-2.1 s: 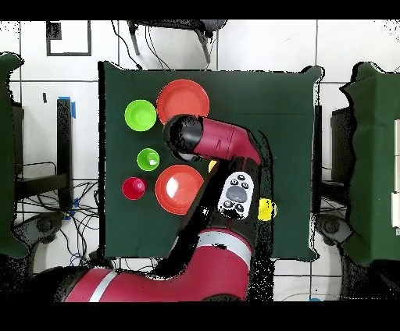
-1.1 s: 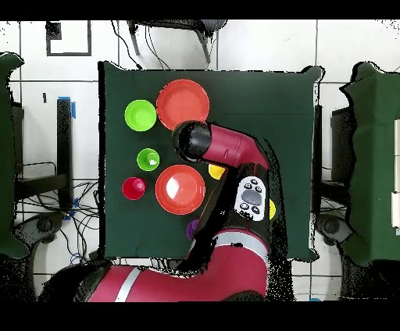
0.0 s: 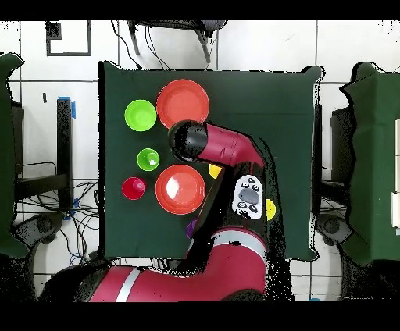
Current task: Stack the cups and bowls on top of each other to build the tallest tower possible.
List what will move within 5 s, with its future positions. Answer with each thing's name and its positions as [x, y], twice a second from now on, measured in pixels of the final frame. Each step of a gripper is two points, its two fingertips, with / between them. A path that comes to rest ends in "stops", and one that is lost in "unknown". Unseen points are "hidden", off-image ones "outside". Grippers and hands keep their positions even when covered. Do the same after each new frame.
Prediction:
gripper: [196, 137]/[206, 144] [195, 143]/[205, 150] [194, 148]/[204, 154] [198, 151]/[208, 157] [203, 153]/[213, 159] [206, 153]/[216, 159] [209, 145]/[219, 152] [209, 146]/[209, 146] [208, 146]/[208, 146] [208, 146]/[208, 146] [203, 143]/[213, 149]

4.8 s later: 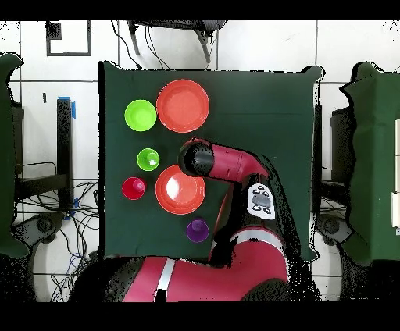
gripper: [206, 145]/[210, 147] [202, 144]/[213, 150] [204, 144]/[214, 150] [204, 145]/[214, 150] [203, 150]/[213, 155] [204, 154]/[214, 160] [206, 159]/[217, 166] [214, 168]/[224, 174] [216, 172]/[226, 178] [219, 176]/[222, 178] [220, 177]/[220, 177]

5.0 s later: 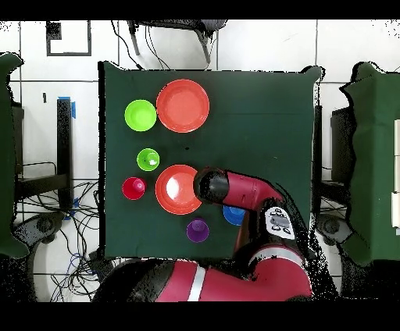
gripper: [219, 177]/[219, 177] [217, 179]/[217, 179] [213, 170]/[213, 170] [200, 152]/[200, 152] [187, 141]/[187, 141] [187, 116]/[187, 116] [186, 108]/[186, 108] [185, 111]/[185, 111] [184, 113]/[184, 113] [181, 115]/[181, 115] [179, 114]/[179, 114]

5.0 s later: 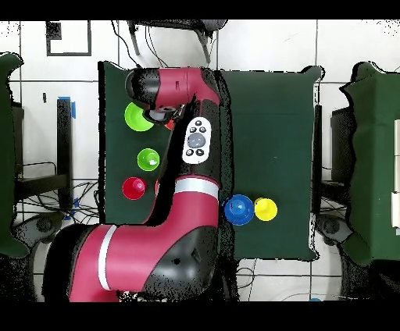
gripper: [179, 114]/[179, 114] [178, 108]/[178, 108] [177, 106]/[177, 106] [176, 103]/[178, 104] [169, 103]/[181, 106] [168, 103]/[179, 106] [167, 100]/[179, 104] [167, 94]/[178, 97] [167, 88]/[179, 92] [157, 100]/[170, 104] [144, 120]/[157, 124]

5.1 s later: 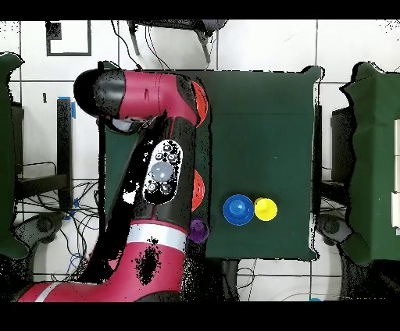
gripper: [144, 120]/[157, 125] [138, 141]/[150, 148] [137, 149]/[148, 156] [134, 155]/[144, 163] [133, 161]/[143, 168] [135, 165]/[144, 172] [132, 167]/[141, 174] [129, 168]/[138, 176] [121, 170]/[130, 177] [121, 169]/[130, 177] [126, 170]/[135, 178]

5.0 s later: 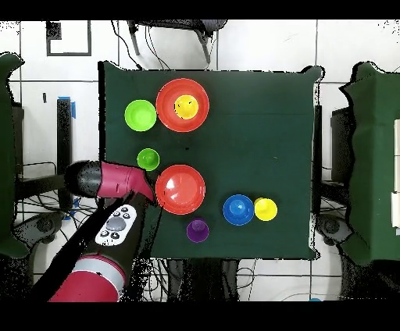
gripper: [126, 171]/[135, 178] [127, 177]/[135, 184] [132, 181]/[132, 181] [134, 178]/[134, 178] [131, 175]/[131, 175] [135, 177]/[135, 177] [152, 158]/[152, 158] [171, 126]/[171, 126] [172, 104]/[172, 104] [167, 89]/[167, 89] [166, 80]/[166, 80]

